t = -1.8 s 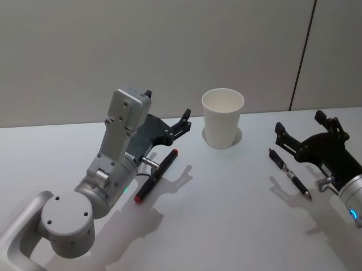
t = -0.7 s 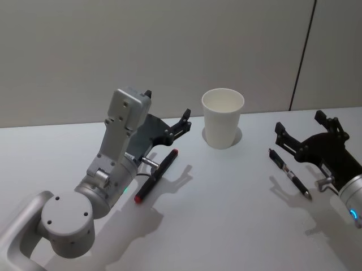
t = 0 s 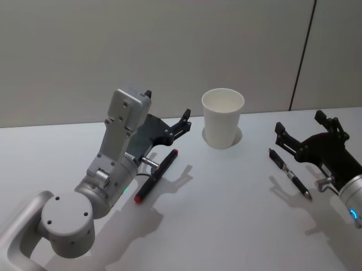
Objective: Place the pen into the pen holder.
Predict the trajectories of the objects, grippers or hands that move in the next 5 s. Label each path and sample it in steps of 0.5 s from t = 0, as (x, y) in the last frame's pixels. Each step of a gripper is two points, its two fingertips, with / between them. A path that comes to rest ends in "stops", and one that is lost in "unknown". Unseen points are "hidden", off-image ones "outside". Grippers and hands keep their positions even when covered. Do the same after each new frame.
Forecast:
robot's right gripper: (278, 125)/(317, 113) (278, 125)/(317, 113) (278, 125)/(317, 113) (277, 126)/(316, 113) (281, 134)/(320, 121) (298, 144)/(338, 133) (294, 152)/(332, 142) (290, 158)/(329, 149) (288, 166)/(325, 157) (275, 171)/(311, 162) (273, 174)/(308, 165)

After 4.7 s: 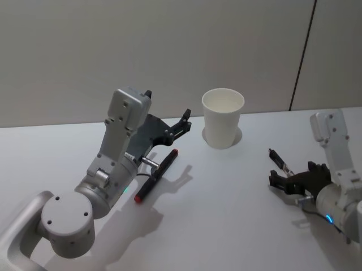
robot's right gripper: (273, 173)/(309, 163) (272, 174)/(307, 165) (272, 174)/(307, 166) (271, 169)/(306, 161) (271, 164)/(306, 156) (271, 167)/(307, 160) (270, 171)/(305, 164) (268, 172)/(301, 164) (271, 171)/(294, 166) (273, 171)/(292, 166) (276, 170)/(293, 167)

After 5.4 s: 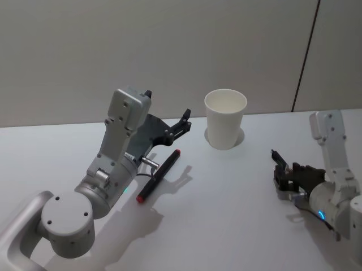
black ballpoint pen: (292, 175) (292, 175) (294, 173) (295, 172) (294, 170) (289, 151) (282, 121) (272, 87) (258, 60) (241, 54) (225, 56)
robot's right gripper: (279, 170)/(293, 167) (282, 169)/(293, 167) (290, 167)/(298, 166) (293, 166)/(299, 165) (291, 164)/(296, 163) (285, 146)/(290, 145) (279, 120)/(285, 118) (271, 87)/(277, 85) (254, 57)/(260, 54) (239, 53)/(244, 50) (223, 56)/(228, 53)

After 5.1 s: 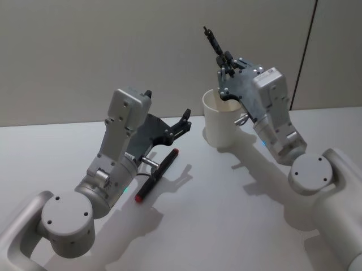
black ballpoint pen: (222, 57) (212, 66) hidden hidden (215, 102) (213, 104) stops
robot's right gripper: (220, 57)/(225, 54) (209, 65)/(214, 62) (202, 70)/(207, 66) (193, 74)/(211, 62) (187, 78)/(218, 57) (203, 68)/(238, 47) (216, 65)/(253, 45) (238, 73)/(275, 56) (259, 86)/(297, 71) (273, 101)/(311, 89) (278, 119)/(317, 107)

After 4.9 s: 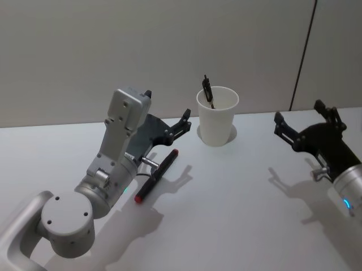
robot's left gripper: (150, 95)/(186, 114) (150, 95)/(186, 114) (151, 97)/(187, 116) (147, 109)/(182, 129) (140, 134)/(174, 153) (139, 161)/(171, 180) (139, 175)/(170, 193) (140, 178)/(171, 195) (140, 179)/(170, 195) (138, 178)/(168, 193) (138, 178)/(168, 192)
robot's right gripper: (278, 116)/(316, 104) (278, 125)/(317, 113) stops

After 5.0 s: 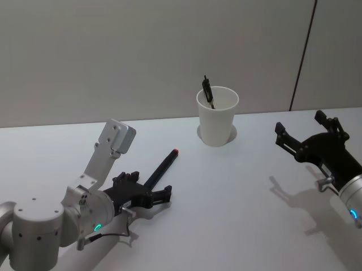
black marker with red ends: (157, 176) (157, 176) (158, 176) (160, 167) (162, 143) (165, 119) (177, 104) (198, 103) (212, 105) (223, 108) (235, 113)
robot's left gripper: (138, 178)/(168, 192) (142, 179)/(164, 190) (149, 183)/(156, 186) (149, 183)/(155, 185) (142, 159)/(148, 161) (145, 128)/(151, 130) (167, 115)/(174, 118) (187, 117)/(193, 120) (198, 117)/(204, 121) (209, 121)/(215, 125) (221, 126)/(226, 131)

